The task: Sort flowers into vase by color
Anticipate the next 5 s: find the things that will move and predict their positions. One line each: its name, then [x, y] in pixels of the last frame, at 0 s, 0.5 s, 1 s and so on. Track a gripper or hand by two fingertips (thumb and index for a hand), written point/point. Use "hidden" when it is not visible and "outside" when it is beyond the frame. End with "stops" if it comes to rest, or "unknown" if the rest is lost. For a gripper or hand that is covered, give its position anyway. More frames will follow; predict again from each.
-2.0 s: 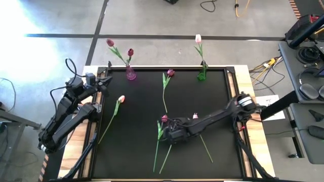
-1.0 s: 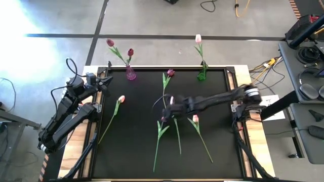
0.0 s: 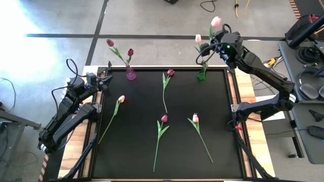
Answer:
light pink tulip: [211, 40] [209, 40] [207, 44] [207, 53] stops
dark red tulip: [167, 87] [167, 87] [167, 87] [167, 87] [167, 87] [167, 87] [167, 87] [167, 87] [167, 87] [170, 80] [179, 64]
robot's right gripper: [212, 35]/[212, 35] [209, 35]/[209, 35] [207, 39]/[207, 39] [208, 47]/[208, 47] [206, 50]/[209, 49] [196, 59]/[201, 56] [175, 77]/[179, 76] [166, 84]/[172, 84] [164, 88]/[167, 88] [166, 91]/[168, 91] [172, 87]/[172, 87]

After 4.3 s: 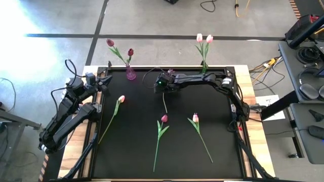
dark red tulip: [167, 87] [176, 70] [184, 54] [193, 37] [214, 40] [224, 41] [219, 42] [215, 44] [209, 47] [206, 49] [207, 50]
hand on the right: outside outside outside outside outside [236, 179]/[240, 175] [228, 172]/[232, 169] [227, 172]/[231, 169] [227, 175]/[232, 171] [231, 178]/[234, 174] [239, 180]/[241, 176]
robot's right gripper: [164, 89]/[166, 89] [170, 90]/[170, 90] [170, 76]/[170, 76] [192, 46]/[192, 46] [215, 46]/[215, 46] [217, 46]/[217, 46] [213, 47]/[213, 47] [210, 49]/[210, 49] [207, 53]/[208, 52] [206, 55]/[210, 54] [212, 48]/[215, 48]

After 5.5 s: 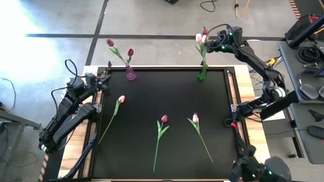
dark red tulip: [205, 50] [197, 52] stops
robot's right gripper: [204, 43]/[206, 43] [205, 41]/[208, 41] [214, 35]/[217, 34] [203, 29]/[207, 27] [215, 40]/[217, 39] [206, 52]/[207, 52] [207, 48]/[207, 48] [200, 46]/[200, 46] [207, 34]/[208, 34] [194, 32]/[199, 30] [189, 35]/[196, 32]

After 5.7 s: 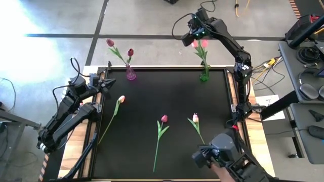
dark red tulip: [199, 52] [200, 46] [197, 32] [183, 29] [161, 47] [149, 53] [147, 54] [145, 54] [129, 50] [112, 47] [113, 46]
hand on the right: [212, 164]/[218, 160] [217, 165]/[223, 161] [227, 170]/[231, 164] [233, 173]/[235, 166] outside outside outside outside outside outside outside
robot's left gripper: [116, 81]/[116, 81] [116, 81]/[116, 81] [117, 81]/[117, 81] [115, 77]/[115, 77] [119, 62]/[120, 64] [137, 59]/[138, 65] [149, 56]/[150, 61] [152, 60]/[152, 60] [137, 53]/[137, 53] [120, 46]/[120, 46] [123, 43]/[123, 43]
robot's right gripper: [188, 39]/[192, 36] [190, 34]/[190, 34] [193, 11]/[193, 11] outside [156, 32]/[156, 32] [145, 37]/[145, 37] [145, 35]/[145, 35] [144, 37]/[145, 36] [152, 34]/[155, 27] [158, 37]/[158, 37] [158, 36]/[158, 36]

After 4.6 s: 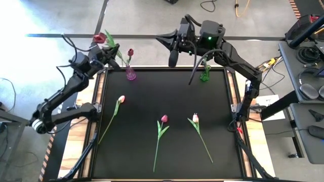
dark red tulip: [108, 47] [114, 45] [118, 44] [117, 46] [121, 53] [123, 61] [122, 61] [123, 63] [130, 64] [135, 64] [135, 64]
hand on the left: outside outside [108, 171]/[105, 165] [107, 173]/[103, 168] [105, 174]/[102, 169] [103, 178]/[100, 173] outside outside outside outside outside
robot's left gripper: [119, 45]/[119, 45] [124, 42]/[124, 42] [126, 42]/[126, 42] [125, 45]/[125, 45] [125, 49]/[127, 50] [123, 53]/[126, 54] [122, 54]/[123, 55] [116, 58]/[121, 63] [107, 71]/[112, 75] [103, 92]/[107, 95] [108, 101]/[113, 103]
robot's right gripper: [157, 37]/[157, 37] [158, 36]/[158, 36] [157, 36]/[157, 36] [157, 36]/[157, 36] [157, 36]/[157, 36] [157, 36]/[157, 36] [156, 38]/[156, 37] [156, 38]/[156, 38] [158, 41]/[158, 41] [159, 44]/[159, 44] [159, 44]/[159, 44]

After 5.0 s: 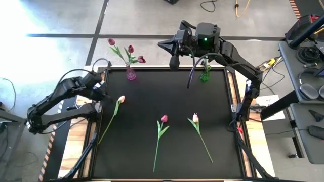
light pink tulip: [113, 116] [113, 116] [113, 116] [120, 104] [132, 84] [138, 69] [143, 66] [151, 61] [174, 53] [211, 45] [216, 48]
robot's left gripper: [108, 101]/[113, 103] [113, 106]/[119, 109] [116, 108]/[120, 110] [121, 107]/[121, 107] [136, 80]/[136, 80] [139, 64]/[139, 64] [145, 63]/[145, 63] [146, 64]/[146, 64] [145, 63]/[145, 68] [142, 64]/[142, 70] [139, 63]/[140, 69]
robot's right gripper: [159, 44]/[159, 44] [159, 44]/[159, 44] [159, 44]/[159, 44] [162, 46]/[162, 46] [159, 71]/[159, 71] [145, 74]/[146, 71] [145, 69]/[147, 64] [146, 68]/[146, 67] [172, 50]/[172, 50] [210, 44]/[210, 44] [215, 45]/[215, 45]

